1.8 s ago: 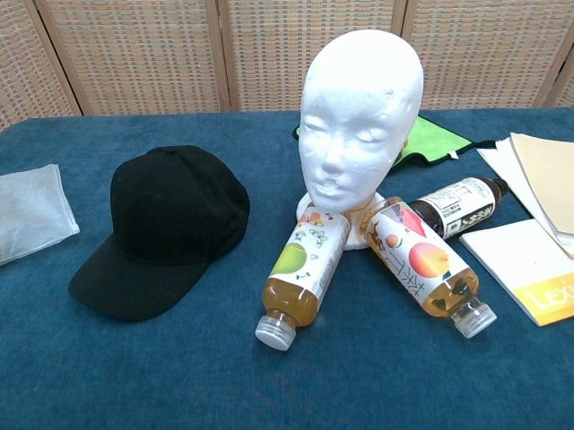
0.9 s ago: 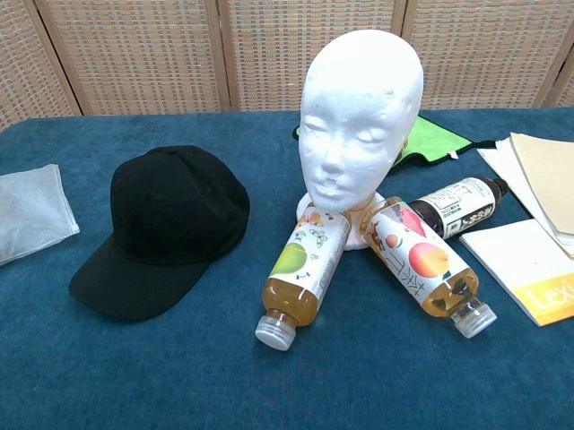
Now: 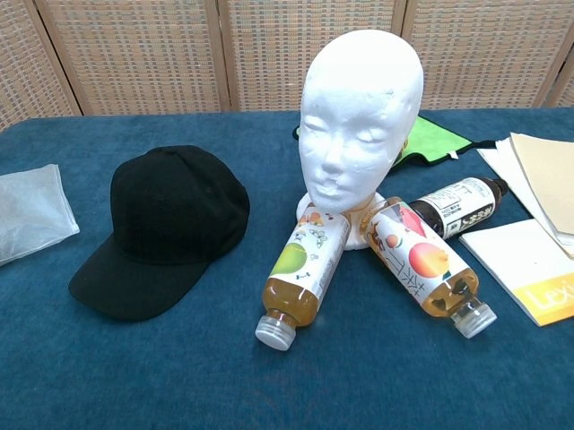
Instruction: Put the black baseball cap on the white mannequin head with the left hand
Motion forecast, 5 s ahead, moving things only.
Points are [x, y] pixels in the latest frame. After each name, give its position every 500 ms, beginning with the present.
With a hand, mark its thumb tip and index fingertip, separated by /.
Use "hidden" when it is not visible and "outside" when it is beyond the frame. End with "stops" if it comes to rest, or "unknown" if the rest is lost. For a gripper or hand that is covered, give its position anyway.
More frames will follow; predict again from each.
black baseball cap: [162, 231] [162, 231] [162, 231] [162, 231] [162, 231] [163, 231] [167, 228] [170, 226] [172, 221] [178, 211] [187, 195]
left robot hand: outside outside [0, 258]/[46, 191] [38, 284]/[86, 219] [73, 293]/[120, 235] [72, 305]/[121, 243] [82, 295]/[131, 236] [100, 298]/[143, 247] [107, 287]/[140, 247] [114, 273]/[141, 238] [120, 248]/[143, 220]

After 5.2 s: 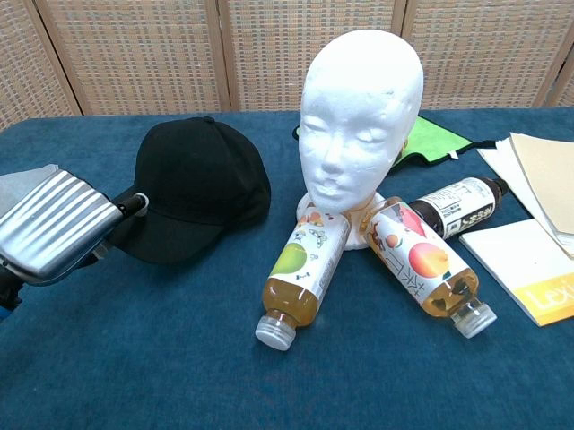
black baseball cap: [190, 189] [188, 176] [179, 155] [167, 121] [158, 54] [161, 0] hidden [395, 0] [381, 20] [392, 56] [367, 61]
left robot hand: [123, 236]/[143, 211] [122, 215]/[136, 197] [111, 189]/[123, 174] [93, 152]/[104, 138] [76, 85]/[86, 70] [75, 11]/[82, 0] outside [272, 0]/[287, 0] [303, 26]/[317, 14] [327, 74]/[341, 61] [300, 82]/[313, 69]

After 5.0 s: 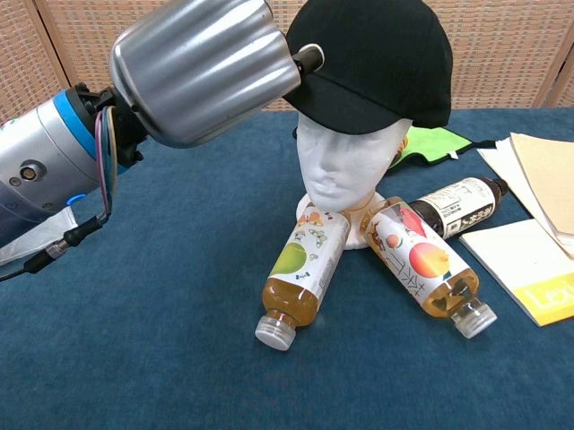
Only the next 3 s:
black baseball cap: [367, 61] [366, 65] [359, 81] [357, 86] [354, 93] stops
left robot hand: [300, 82]/[313, 69] [298, 93]/[309, 81] [292, 115]/[304, 100] [287, 138]/[338, 87] [265, 151]/[338, 89] [199, 144]/[285, 49] [70, 167]/[109, 19]

